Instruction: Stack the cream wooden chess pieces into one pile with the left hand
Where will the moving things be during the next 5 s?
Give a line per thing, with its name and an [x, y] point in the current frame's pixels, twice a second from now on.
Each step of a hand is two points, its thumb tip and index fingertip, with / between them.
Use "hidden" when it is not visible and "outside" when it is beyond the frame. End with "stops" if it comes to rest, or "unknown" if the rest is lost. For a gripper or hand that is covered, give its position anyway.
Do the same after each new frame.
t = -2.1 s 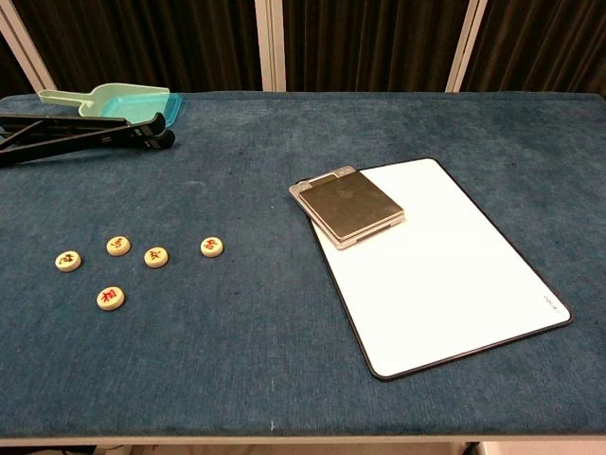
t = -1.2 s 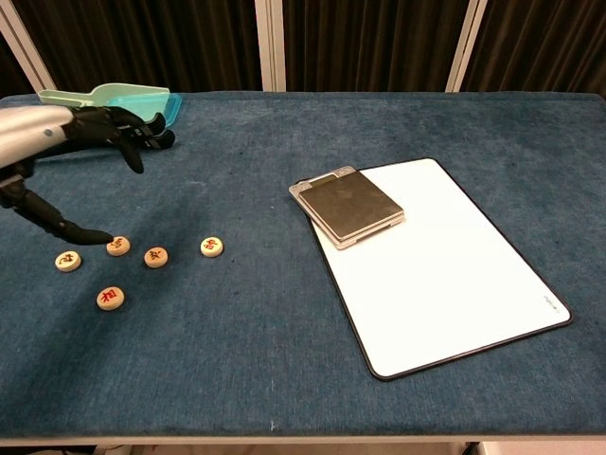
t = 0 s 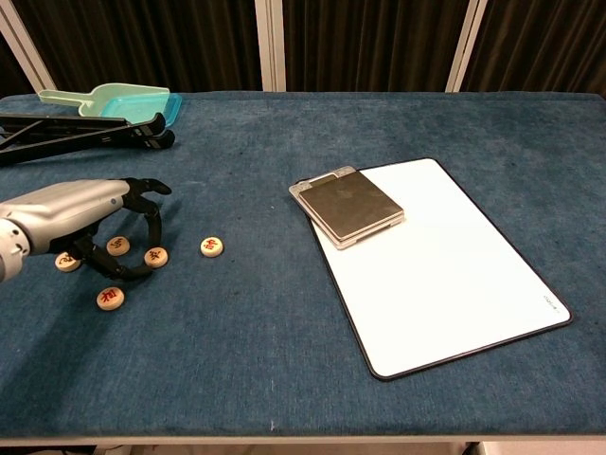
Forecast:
cream chess piece with dark character: [156, 257] [166, 248] [195, 237] [207, 237] [209, 238] stops
cream chess piece with dark character: [118, 246] [118, 246] [118, 246] [118, 246] [118, 246] [118, 246] [118, 246] [118, 246] [118, 246] [120, 242] [173, 228]
left robot hand: [150, 270]/[155, 246] [161, 258]/[166, 237] [191, 248]/[195, 226] [203, 247]/[207, 226] [205, 248]/[208, 227] [204, 250]/[208, 228] [185, 251]/[191, 228] [139, 253]/[146, 228] [120, 256]/[127, 233] [120, 252]/[125, 231] [173, 237]/[177, 217]

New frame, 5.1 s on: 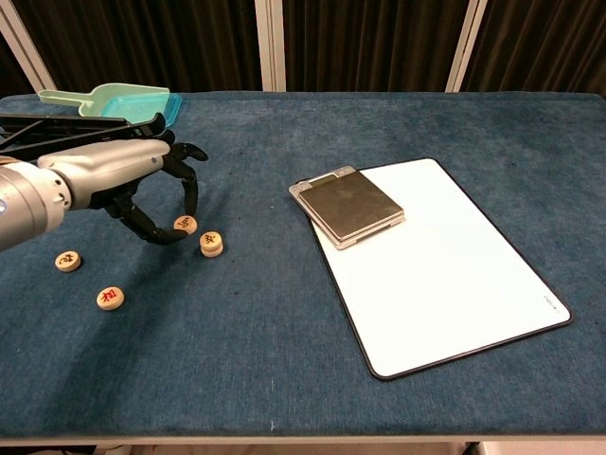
cream chess piece with dark character: [186, 225] [204, 227] [209, 231] stops
cream chess piece with dark character: [68, 261] [68, 261] [68, 261] [68, 261] [68, 261] [68, 261] [68, 261] [68, 261] [69, 255] [159, 225] [207, 221]
left robot hand: [186, 234]/[190, 213] [204, 237]/[208, 217] [210, 240]/[213, 220] [210, 242]/[212, 222] [209, 245]/[219, 213] [125, 243]/[138, 207] [86, 257]/[98, 225] [63, 276]/[74, 249] [64, 266]/[73, 245] [155, 236]/[162, 214] [205, 231]/[210, 210]

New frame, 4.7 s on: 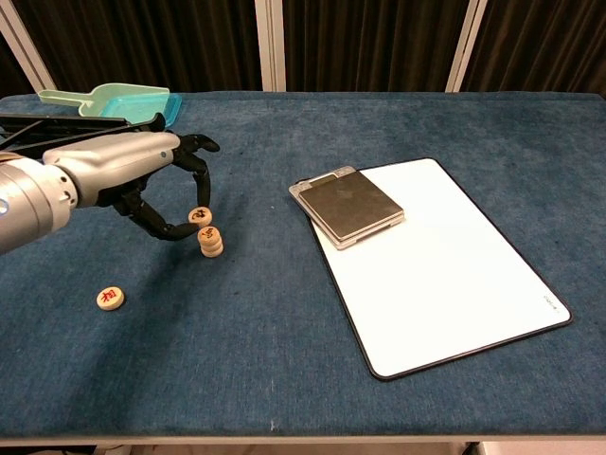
cream chess piece with dark character: [200, 217] [213, 223] [211, 226] [206, 229] stops
cream chess piece with red character: [110, 299] [110, 299] [110, 299] [110, 299] [110, 299] [110, 299] [110, 299] [110, 299] [111, 295] [134, 258] [181, 213]
left robot hand: [196, 227]/[204, 206] [210, 234]/[215, 212] [209, 236]/[214, 215] [204, 238]/[208, 217] [189, 230]/[193, 205] [118, 246]/[128, 215] [82, 294]/[95, 258] [104, 316]/[117, 282] [107, 309]/[117, 283] [132, 270]/[139, 246] [179, 224]/[185, 202]

